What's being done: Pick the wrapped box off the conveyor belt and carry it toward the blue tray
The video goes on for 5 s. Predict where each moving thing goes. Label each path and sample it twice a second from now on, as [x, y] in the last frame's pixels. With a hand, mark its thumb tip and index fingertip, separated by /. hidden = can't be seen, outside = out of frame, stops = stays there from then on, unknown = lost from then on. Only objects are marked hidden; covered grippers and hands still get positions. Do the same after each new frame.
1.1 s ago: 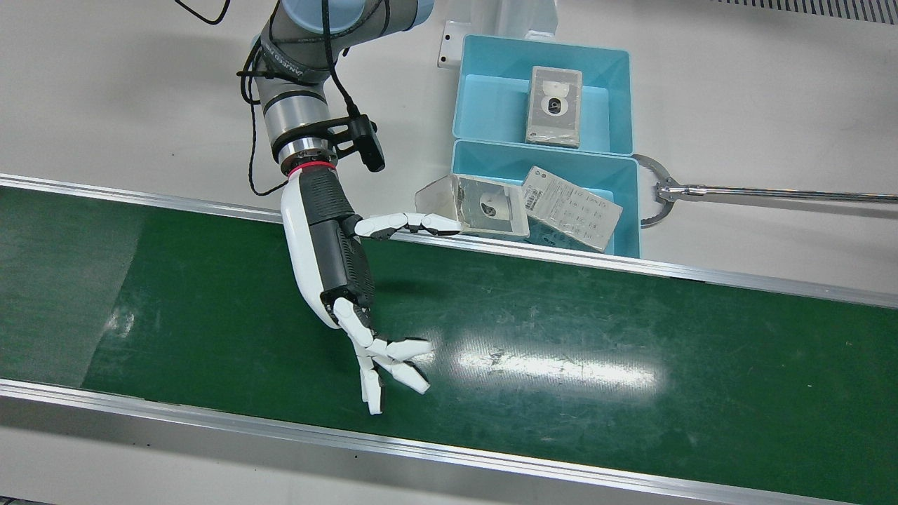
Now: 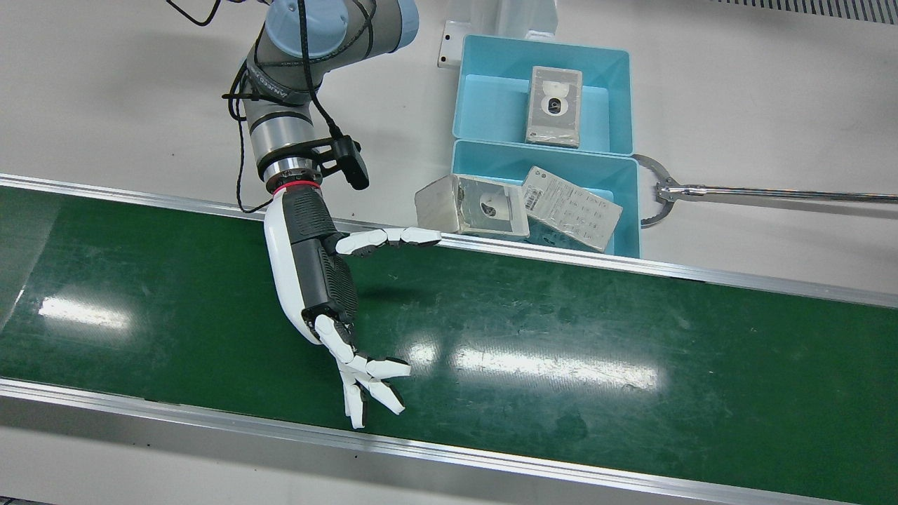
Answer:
large plastic-wrapped box: hidden hidden hidden hidden [887, 362] [854, 351] [820, 340] [765, 331] [702, 322] [641, 313] [579, 304]
white five-fingered robot hand: [441, 237]/[410, 369] [445, 233]/[414, 368] [447, 232]/[418, 364] [450, 234]/[422, 359] [452, 236]/[426, 354] [448, 232]/[423, 353] [444, 228]/[419, 353] [444, 226]/[417, 360] [445, 225]/[415, 369] [450, 225]/[422, 368] [459, 226]/[433, 362]

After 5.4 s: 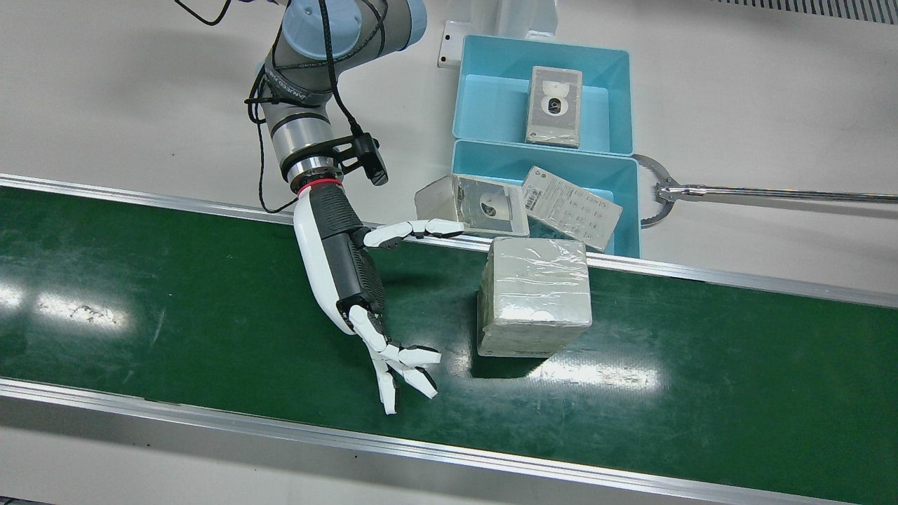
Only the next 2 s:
large plastic-wrapped box: [535, 297] [485, 288] [468, 250] [502, 166] [557, 136]
white five-fingered robot hand: [464, 227]/[441, 358] [457, 228]/[452, 362] [456, 200]/[467, 321] [467, 125]/[487, 207] [538, 86]/[555, 166]

